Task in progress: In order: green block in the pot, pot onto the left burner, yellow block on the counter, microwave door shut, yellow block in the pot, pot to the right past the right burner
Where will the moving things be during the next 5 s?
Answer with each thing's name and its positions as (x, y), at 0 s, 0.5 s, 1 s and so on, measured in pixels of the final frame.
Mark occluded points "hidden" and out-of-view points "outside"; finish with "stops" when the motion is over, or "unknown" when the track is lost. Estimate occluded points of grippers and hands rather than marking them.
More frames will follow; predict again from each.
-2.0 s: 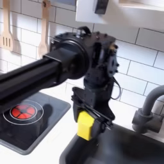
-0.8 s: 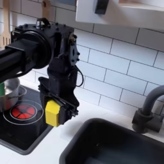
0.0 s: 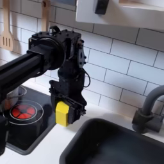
yellow block: (63, 114) (66, 119) (68, 122) (68, 122) (68, 122) (68, 122) (68, 122) (68, 122) (68, 122) hidden hidden
white microwave door: (120, 12) (120, 12) (120, 12) (121, 14) (122, 15) stops
gripper: (66, 110) (70, 115) (71, 115) (71, 111) (64, 123) (54, 130) (41, 133) (25, 131) (33, 135) (51, 142) (61, 148)

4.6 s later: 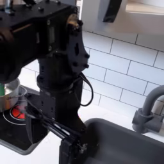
white microwave door: (122, 16) (122, 15) (122, 14) (122, 13) (122, 11) (123, 9) (125, 7) (130, 5) stops
gripper: (53, 143) (63, 147) (74, 138) (77, 124) (77, 112) (80, 99) (86, 92) (95, 100) (95, 104) (81, 120) (72, 115)

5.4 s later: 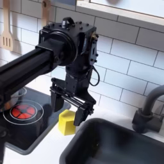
yellow block: (68, 122) (68, 122) (68, 121) (67, 121) (63, 117) (50, 104) (28, 91) (6, 81) hidden hidden hidden
gripper: (70, 112) (73, 114) (73, 119) (69, 121) (68, 121) (56, 103) (33, 91) (10, 79) outside outside outside

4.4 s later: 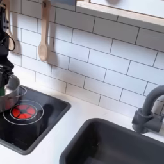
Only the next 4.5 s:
yellow block: hidden hidden hidden hidden (2, 99) (6, 103) (19, 110) (34, 119) (39, 122) (42, 124)
steel pot: (7, 92) (7, 92) (7, 92) (7, 93) (8, 96) (12, 100) (23, 107) (34, 114) (39, 118) (41, 119)
green block: (2, 89) hidden hidden hidden (2, 90) (6, 93) (19, 100) (33, 107) (39, 110) (41, 111)
gripper: outside outside outside outside (1, 91) (13, 95) (25, 101) (41, 110) (47, 114) (50, 114)

